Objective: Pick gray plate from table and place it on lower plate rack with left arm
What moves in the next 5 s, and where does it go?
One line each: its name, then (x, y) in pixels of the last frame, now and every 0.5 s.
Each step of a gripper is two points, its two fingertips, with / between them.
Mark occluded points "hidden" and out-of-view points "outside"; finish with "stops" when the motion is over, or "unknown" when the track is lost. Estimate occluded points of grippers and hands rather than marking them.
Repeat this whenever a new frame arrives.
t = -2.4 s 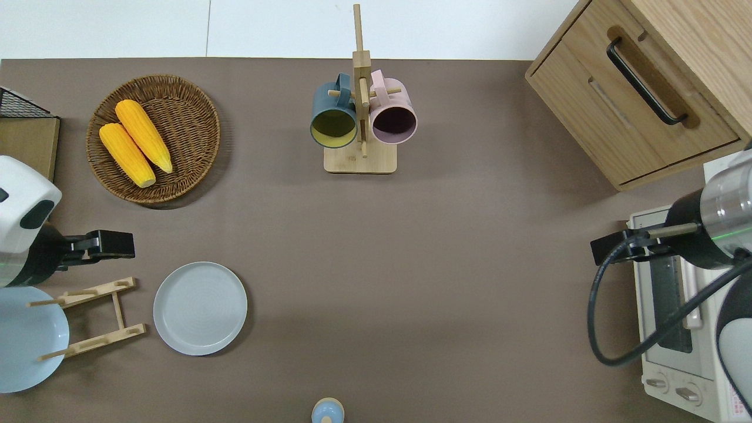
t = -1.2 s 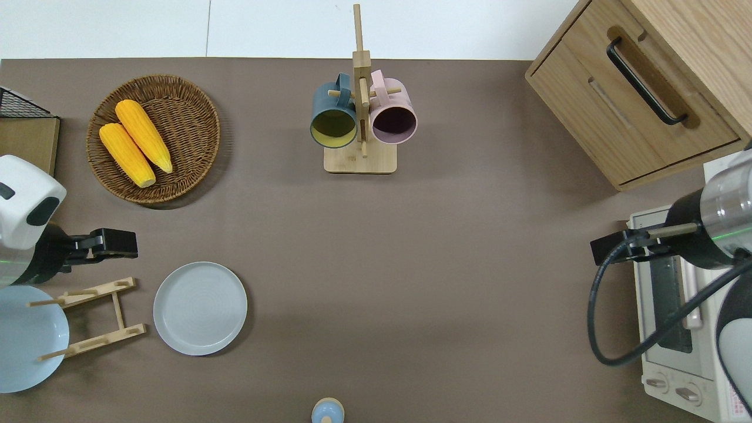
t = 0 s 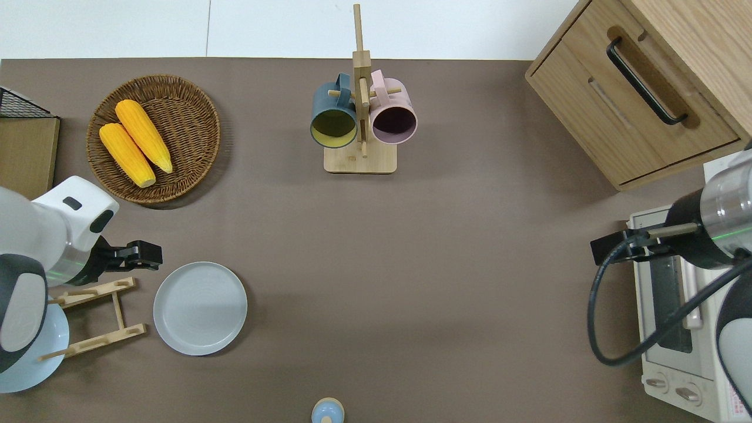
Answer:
gray plate: (201, 308) (201, 308) (201, 308) (201, 308) (201, 308) (208, 301) (215, 295) (205, 289) (195, 283) (176, 280) (136, 285)
robot's left gripper: (154, 265)/(98, 277) (166, 281)/(116, 293) (180, 293)/(134, 303) (189, 299)/(145, 308) (191, 300)/(147, 310) (188, 302)/(161, 309) (176, 304)/(173, 305) (165, 302)/(164, 302) (151, 300)/(150, 300) (126, 293)/(124, 293) (83, 298)/(81, 298)

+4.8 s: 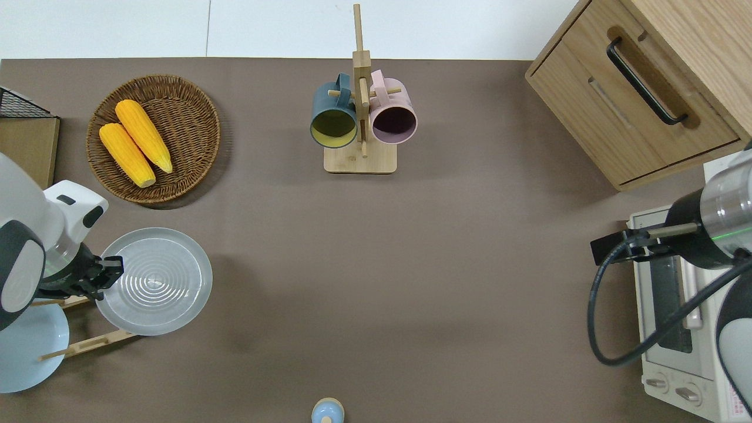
gray plate: (154, 281) (109, 291) (66, 301) (65, 318) (70, 324) (76, 323) (80, 322) (84, 321) stops
robot's left gripper: (101, 297)/(99, 297) (51, 303)/(49, 304) (4, 313)/(2, 314) (10, 329)/(8, 329) (11, 336)/(9, 337) (31, 330)/(28, 330) (57, 320)/(18, 330) (100, 284)/(38, 303) (155, 250)/(96, 271) (175, 240)/(115, 254) (177, 242)/(116, 252)

